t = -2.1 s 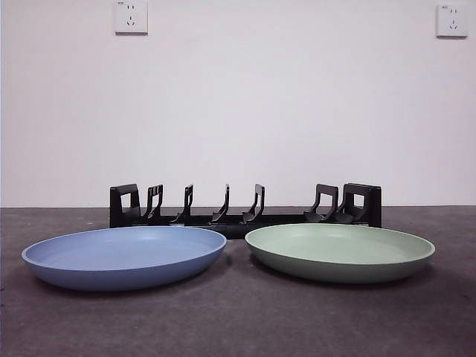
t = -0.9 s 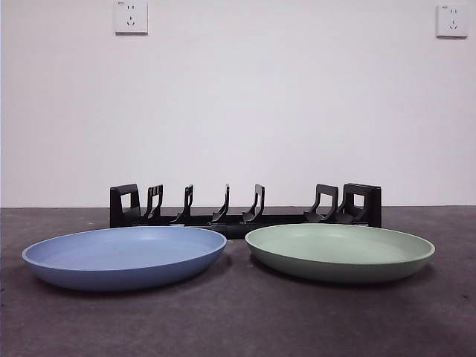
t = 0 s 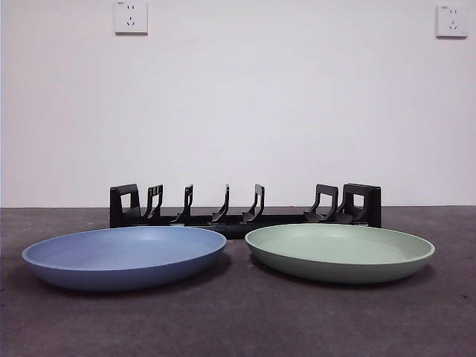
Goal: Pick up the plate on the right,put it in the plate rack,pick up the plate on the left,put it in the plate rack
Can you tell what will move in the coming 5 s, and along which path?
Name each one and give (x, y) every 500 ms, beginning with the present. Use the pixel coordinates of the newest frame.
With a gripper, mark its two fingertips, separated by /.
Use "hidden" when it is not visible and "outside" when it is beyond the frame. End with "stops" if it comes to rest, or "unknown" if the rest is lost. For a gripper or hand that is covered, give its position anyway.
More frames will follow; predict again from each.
green plate: (340, 252) (340, 252) (340, 252) (340, 252) (339, 252) (337, 253) (344, 244) (327, 126) (297, 45) (286, 30) (283, 31)
left gripper: outside outside outside outside outside outside (82, 0)/(127, 4) (119, 0)/(161, 5) (180, 39)/(208, 6) (206, 50)/(219, 10) (212, 42)/(217, 24)
right gripper: outside outside (429, 72)/(472, 100) (388, 207)/(454, 231) (391, 238)/(435, 253) (404, 249)/(417, 250) (414, 233)/(421, 232) (402, 124)/(410, 125) (370, 61)/(377, 64) (356, 54)/(362, 58) (350, 51)/(360, 58)

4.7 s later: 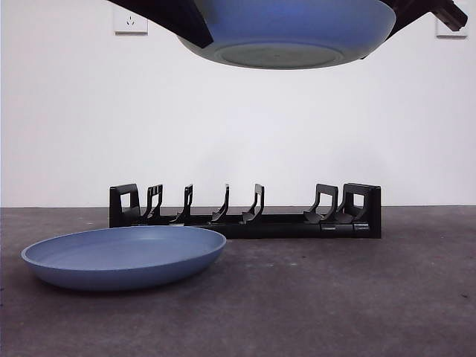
green plate: (286, 30) (280, 31) (269, 33) (248, 27) (209, 41) (186, 97) (178, 150) (178, 168) stops
left gripper: (208, 45)/(217, 12) (215, 40)/(216, 31) (217, 41)/(218, 32) outside (204, 11)/(202, 6) (198, 64)/(196, 59) (195, 122)/(193, 117) (189, 146)/(197, 142) (170, 97)/(184, 89) (156, 50)/(172, 39) outside
right gripper: (356, 54)/(362, 59) (345, 48)/(358, 57) (324, 29)/(354, 59) outside outside outside outside outside outside outside (211, 143)/(250, 160)

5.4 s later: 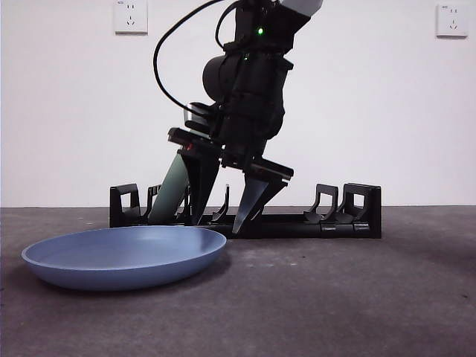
blue plate: (124, 257) (124, 257) (121, 258) (142, 244) (195, 75) (190, 41) (199, 49) (260, 28) (275, 59) (262, 109) (256, 140)
left gripper: outside outside outside outside (106, 58)/(152, 32) (154, 60)/(163, 28) (175, 45)/(176, 35) outside (290, 56)/(290, 51) (286, 78)/(286, 74) (281, 114)/(282, 110)
right gripper: (196, 224)/(235, 233) (197, 240)/(227, 245) (209, 243)/(215, 243) (232, 207)/(237, 206) (285, 67)/(291, 67) (285, 36)/(292, 37) (282, 31)/(308, 42) outside outside outside outside

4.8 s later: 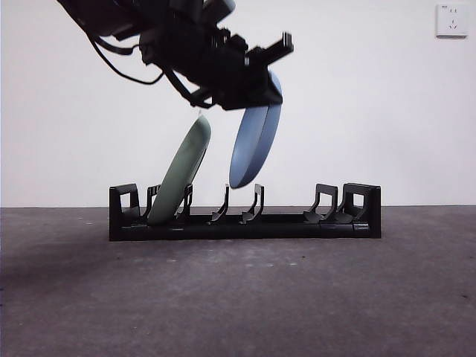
blue plate: (256, 129) (256, 157) (254, 169) stops
left gripper: (281, 103)/(281, 98) (282, 133)/(283, 130) (280, 147)/(282, 144) (261, 152)/(284, 149) (260, 112)/(281, 105) outside outside outside outside outside outside

